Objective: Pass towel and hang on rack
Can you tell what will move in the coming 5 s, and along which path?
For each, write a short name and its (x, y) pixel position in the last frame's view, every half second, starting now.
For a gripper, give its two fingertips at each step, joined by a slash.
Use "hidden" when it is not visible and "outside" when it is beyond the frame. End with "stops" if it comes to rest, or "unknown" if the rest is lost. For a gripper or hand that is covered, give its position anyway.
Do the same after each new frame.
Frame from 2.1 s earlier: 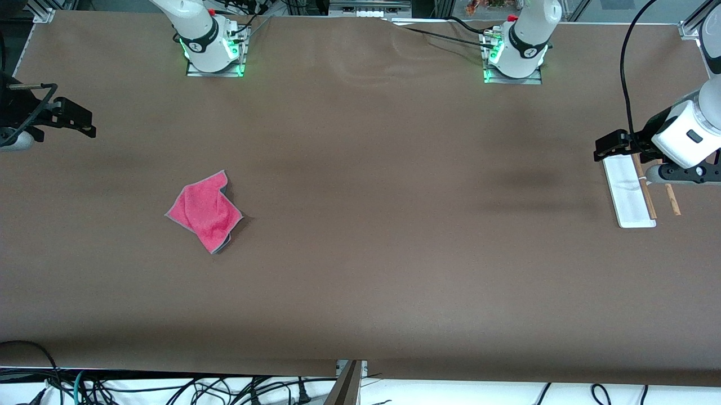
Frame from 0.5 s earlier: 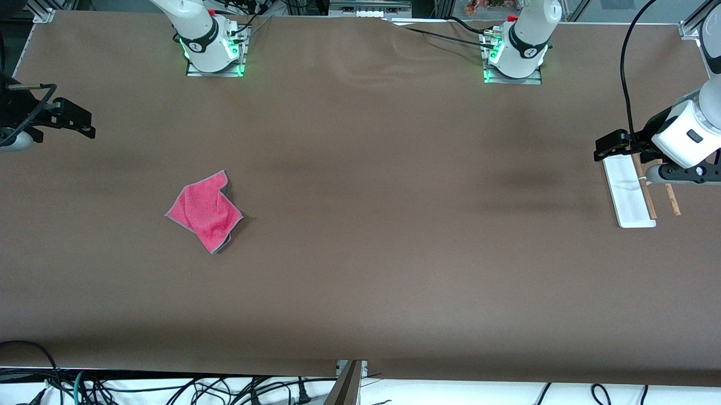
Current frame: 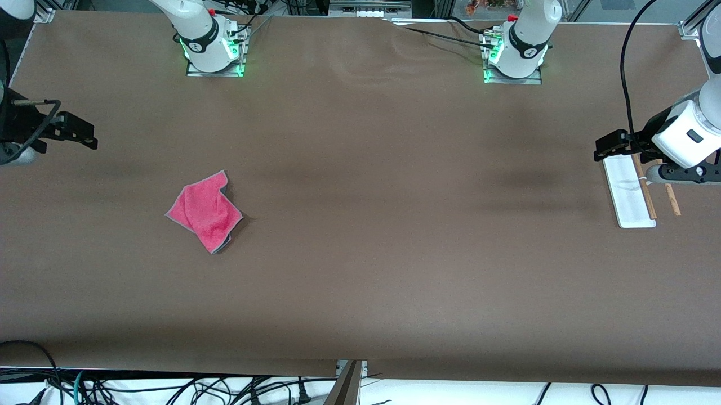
robot's right gripper: (47, 148)/(94, 145) (50, 157)/(96, 154) (78, 181)/(121, 176) (128, 207)/(168, 202) (178, 225)/(213, 223) (211, 228)/(244, 230) (221, 221)/(251, 228) (222, 212)/(250, 221) (221, 209)/(247, 218) (226, 212)/(242, 217) (234, 216)/(235, 217)

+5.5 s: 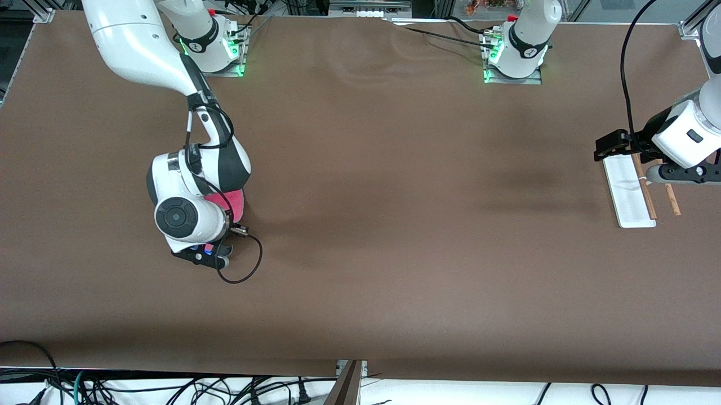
pink and grey towel: (217, 216) (235, 228) (252, 241) (287, 240) (330, 229) (374, 206) (413, 187) (425, 178) (422, 178) (415, 179) (414, 181)
robot's left gripper: (596, 157)/(638, 158) (596, 157)/(638, 158) (591, 152)/(632, 155) (565, 150)/(600, 160) (535, 173)/(562, 190) (504, 195)/(524, 220) (459, 197)/(472, 226) (439, 192)/(445, 224) (440, 190)/(443, 223) (435, 191)/(436, 223) (429, 192)/(429, 224)
robot's right gripper: (229, 226)/(230, 227) (220, 225)/(220, 225) (222, 222)/(223, 222) (259, 215)/(260, 215) (317, 202)/(318, 202) (381, 174)/(382, 174) (413, 157)/(414, 157) (429, 151)/(430, 151) stops

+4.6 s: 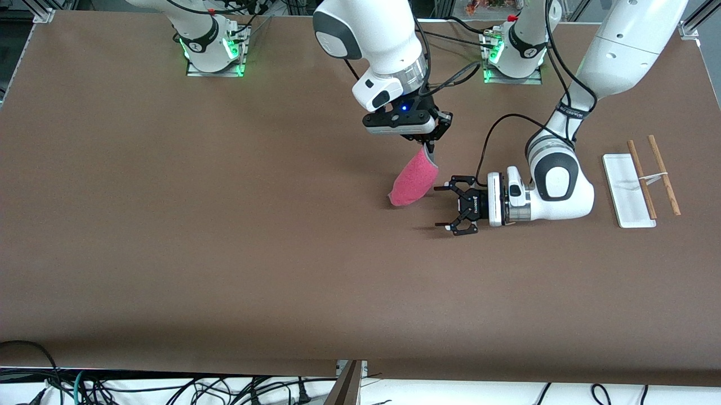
pink and grey towel: (415, 179) (413, 181) (416, 180) (414, 182) (410, 178) (408, 177) (414, 178) (415, 180) (426, 199) (495, 204) (575, 201)
robot's left gripper: (435, 191)/(436, 224) (428, 192)/(428, 224) (430, 195)/(430, 226) (421, 196)/(422, 227) (413, 192)/(414, 221) (406, 176)/(403, 203) (404, 178)/(402, 192) (406, 188)/(406, 188) (422, 196)/(422, 196) (477, 207)/(477, 208) (576, 204)/(576, 204)
robot's right gripper: (430, 151)/(430, 151) (429, 152)/(430, 152) (429, 152)/(430, 152) (429, 152)/(430, 152) (429, 152)/(430, 152) (429, 152)/(430, 152) (429, 152)/(430, 152) (427, 153)/(431, 153) (409, 153)/(442, 152) (368, 176)/(408, 171) (289, 216)/(332, 210)

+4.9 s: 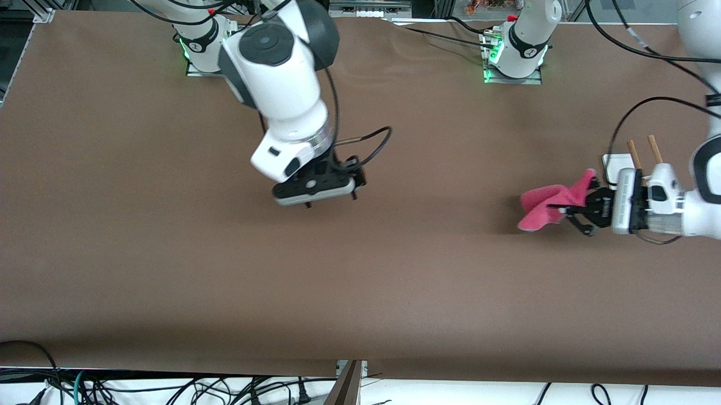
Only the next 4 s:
pink and grey towel: (555, 202) (621, 196) (663, 196) (664, 195) (661, 197) stops
robot's left gripper: (547, 205)/(547, 205) (641, 194)/(641, 195) (690, 175)/(690, 176) (692, 174)/(692, 175) (689, 167)/(693, 187) (701, 168)/(707, 200) (700, 168)/(718, 201) (648, 175)/(679, 200) (587, 189)/(627, 197)
robot's right gripper: (311, 204)/(353, 197) (237, 233)/(283, 226) (125, 248)/(175, 239) (70, 214)/(120, 208) (48, 183)/(95, 180) (70, 160)/(115, 155) (50, 144)/(97, 140) stops

